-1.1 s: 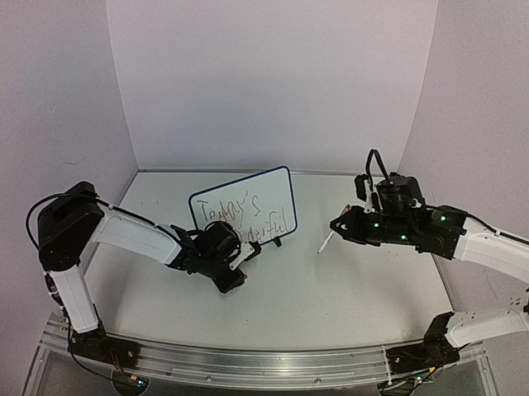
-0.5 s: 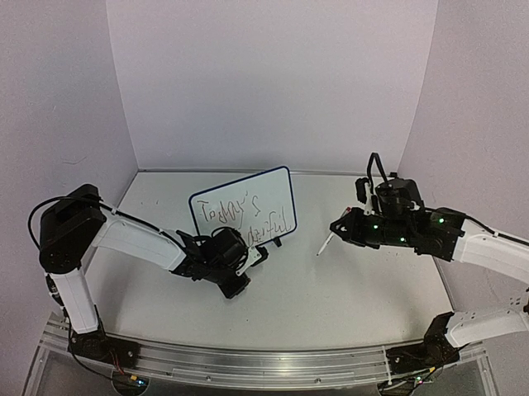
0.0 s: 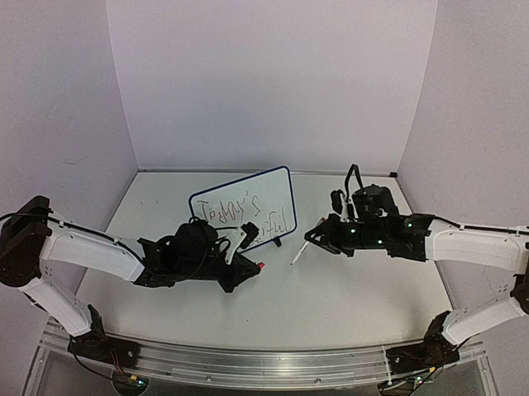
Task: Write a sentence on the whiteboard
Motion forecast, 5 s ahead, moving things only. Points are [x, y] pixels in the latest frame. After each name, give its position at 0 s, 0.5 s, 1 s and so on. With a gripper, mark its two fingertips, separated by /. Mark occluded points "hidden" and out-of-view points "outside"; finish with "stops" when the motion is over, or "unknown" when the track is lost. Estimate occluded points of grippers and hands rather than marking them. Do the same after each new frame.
white marker pen: [308, 241] [292, 236] [288, 237] [286, 239] [285, 240] [284, 240] [284, 241] [285, 241] [282, 244] [280, 247] [278, 251]
red marker cap: [257, 267] [262, 270] [263, 270] [262, 270] [262, 270] [262, 268] [264, 265] [270, 260] [268, 262] [266, 265] [264, 269]
left gripper: [260, 271]/[256, 266] [263, 274]/[260, 267] [264, 274]/[261, 267] [264, 273]/[261, 267] [264, 273]/[260, 266] [264, 271]/[261, 265] [267, 268]/[263, 262] [273, 263]/[269, 257] [270, 266]/[267, 259] [268, 268]/[264, 262] [266, 272]/[262, 265]
right gripper: [307, 240]/[305, 235] [292, 235]/[290, 230] [287, 236]/[286, 231] [285, 238]/[285, 233] [284, 239]/[283, 234] [284, 240]/[282, 235] [283, 240]/[281, 235] [284, 240]/[283, 235] [281, 243]/[279, 238] [279, 246]/[277, 241] [277, 250]/[275, 245]

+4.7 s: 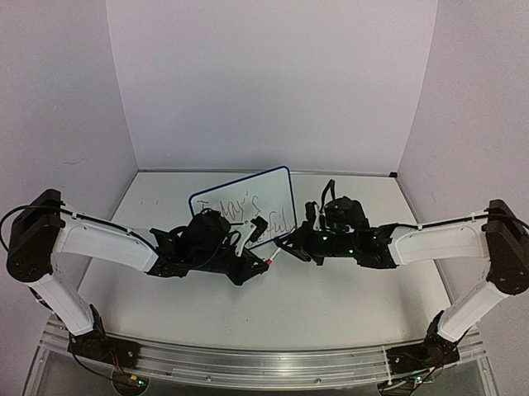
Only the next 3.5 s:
white marker pen: [279, 248] [277, 252] [280, 256] [296, 257] [312, 256] [300, 259] stops
red marker cap: [265, 266] [263, 271] [265, 276] [282, 278] [302, 275] [291, 274] stops
left gripper: [268, 269]/[264, 262] [266, 273]/[261, 267] [267, 276]/[263, 269] [252, 258]/[250, 251] [216, 227]/[216, 221] [184, 219]/[183, 214] [131, 197]/[125, 183] [113, 218]/[105, 196]
right gripper: [279, 247]/[277, 242] [276, 251]/[274, 246] [279, 256]/[276, 251] [294, 258]/[292, 253] [314, 255]/[311, 250] [318, 247]/[311, 242] [381, 215]/[379, 202] [402, 236]/[402, 213]

